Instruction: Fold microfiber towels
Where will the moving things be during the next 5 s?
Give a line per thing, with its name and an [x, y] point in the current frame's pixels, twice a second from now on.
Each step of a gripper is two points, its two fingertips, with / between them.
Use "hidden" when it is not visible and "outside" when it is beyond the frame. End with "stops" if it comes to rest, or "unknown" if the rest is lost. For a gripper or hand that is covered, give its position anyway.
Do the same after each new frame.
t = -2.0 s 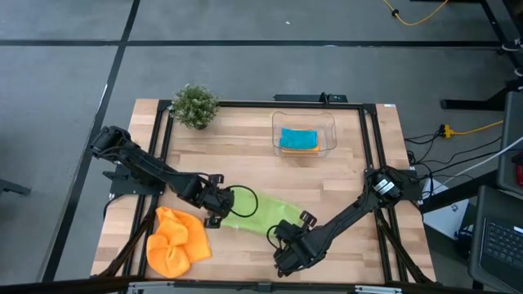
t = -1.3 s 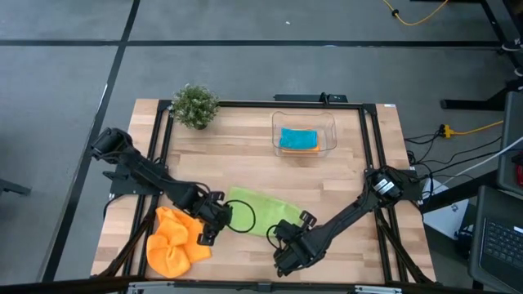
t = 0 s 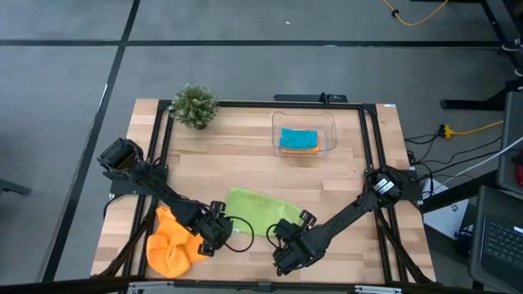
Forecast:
green microfiber towel: [261, 213] [261, 213] [261, 214] [263, 214] [264, 213] [266, 207] [266, 203] [266, 207] [265, 210] stops
robot's left gripper: [224, 226]/[221, 238] [225, 224]/[222, 235] [225, 223]/[225, 224] [227, 214]/[227, 214] [239, 190]/[239, 190] [247, 163]/[247, 163] [249, 156]/[249, 156] [246, 166]/[246, 166] [239, 179]/[239, 179] [235, 191]/[235, 191] [233, 194]/[233, 194]
robot's right gripper: [288, 232]/[288, 232] [288, 232]/[288, 232] [288, 232]/[288, 232] [291, 230]/[291, 229] [296, 210]/[296, 210] [300, 188]/[300, 188] [303, 182]/[303, 182] [296, 194]/[296, 194] [292, 208]/[292, 208] [292, 221]/[292, 221] [288, 226]/[288, 226]

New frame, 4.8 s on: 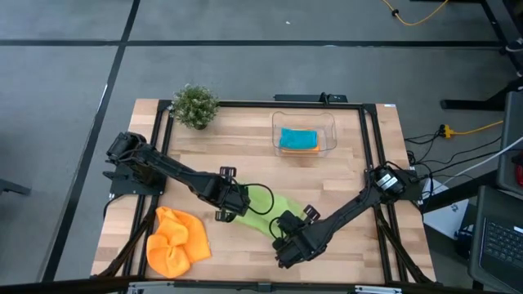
robot's left gripper: [234, 193]/[234, 193] [232, 198]/[232, 198] [231, 200]/[231, 200] [230, 202]/[230, 202] [229, 203]/[228, 208] [223, 198]/[223, 204] [234, 208]/[234, 213] [231, 203]/[231, 208] [230, 203]/[230, 208] [222, 203]/[220, 209] [223, 199]/[222, 204]
robot's right gripper: [290, 224]/[290, 224] [288, 229]/[288, 229] [287, 232]/[287, 232] [287, 237]/[287, 236] [290, 245]/[293, 241] [293, 261]/[296, 257] [286, 245]/[289, 241] [284, 239]/[288, 235] [297, 249]/[300, 245] [288, 233]/[291, 229] [279, 223]/[282, 219]

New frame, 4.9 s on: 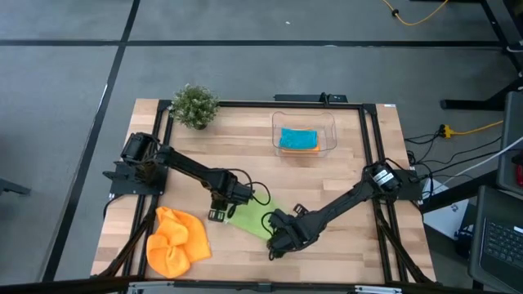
green microfiber towel: [261, 214] [259, 214] [258, 214] [256, 214] [255, 213] [255, 211] [254, 207] stops
robot's left gripper: [223, 199]/[221, 205] [223, 198]/[222, 204] [226, 197]/[224, 203] [234, 188]/[234, 194] [234, 167]/[233, 173] [232, 181]/[231, 185] [234, 171]/[233, 174] [226, 199]/[227, 202] [223, 210]/[223, 213] [263, 221]/[264, 223] [279, 241]/[279, 242]
robot's right gripper: [280, 229]/[283, 225] [290, 222]/[293, 219] [290, 224]/[293, 220] [284, 225]/[286, 221] [277, 237]/[280, 232] [277, 236]/[280, 232] [276, 237]/[279, 232] [275, 243]/[278, 238] [304, 205]/[305, 200] [320, 199]/[318, 194] [319, 207]/[317, 203]

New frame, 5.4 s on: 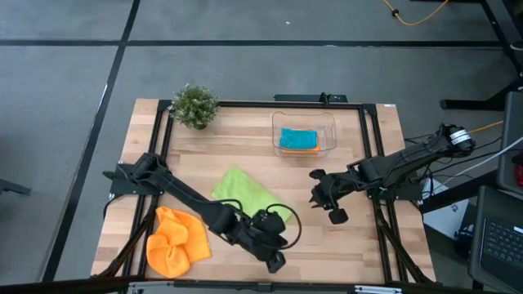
robot's left gripper: [288, 243]/[288, 243] [284, 234]/[286, 237] [274, 222]/[280, 232] [275, 216]/[281, 228] [269, 227]/[273, 239] [266, 235]/[268, 246] [272, 230]/[275, 242] [269, 232]/[271, 243] [268, 231]/[271, 240] [268, 234]/[269, 238] [272, 242]/[272, 242]
robot's right gripper: [312, 208]/[310, 203] [313, 211]/[309, 198] [313, 212]/[308, 196] [315, 215]/[308, 199] [301, 217]/[294, 202] [294, 224]/[287, 209] [295, 224]/[287, 210] [296, 224]/[288, 210] [292, 224]/[285, 211] [290, 218]/[288, 213] [292, 217]/[292, 217]

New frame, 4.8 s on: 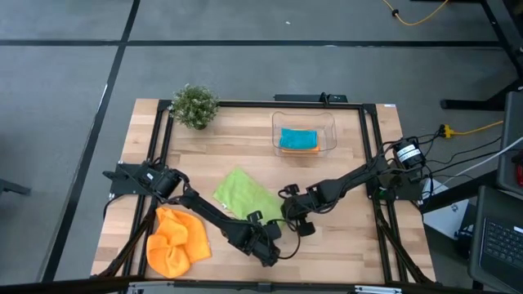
robot's left gripper: [268, 238]/[268, 238] [275, 249]/[275, 249] [273, 250]/[273, 250] [261, 232]/[261, 232] [251, 219]/[251, 219] [250, 208]/[250, 208] [240, 203]/[240, 203] [237, 197]/[238, 199] [234, 190]/[235, 196] [233, 197]/[236, 203] [229, 204]/[233, 209]
robot's right gripper: [289, 215]/[289, 214] [299, 224]/[299, 224] [299, 229]/[299, 228] [284, 207]/[284, 207] [272, 197]/[272, 197] [267, 190]/[267, 190] [264, 190]/[264, 190] [262, 187]/[262, 183] [262, 188]/[261, 181] [270, 186]/[270, 178] [266, 202]/[265, 194]

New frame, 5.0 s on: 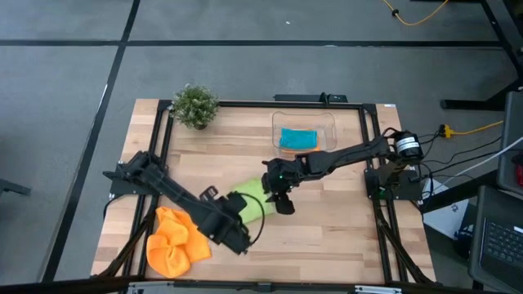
robot's left gripper: [229, 204]/[233, 209] [234, 215]/[239, 220] [235, 216]/[240, 220] [235, 217]/[240, 222] [238, 212]/[243, 217] [238, 215]/[243, 219] [238, 215]/[242, 220] [238, 215]/[243, 220] [238, 218]/[242, 223] [252, 220]/[255, 227] [249, 221]/[251, 228]
robot's right gripper: [266, 202]/[265, 194] [259, 190]/[259, 182] [259, 185]/[259, 177] [257, 189]/[257, 182] [247, 200]/[247, 192] [244, 200]/[244, 192] [244, 197]/[244, 189] [248, 206]/[247, 198] [281, 197]/[280, 189] [286, 203]/[283, 194] [286, 206]/[282, 192]

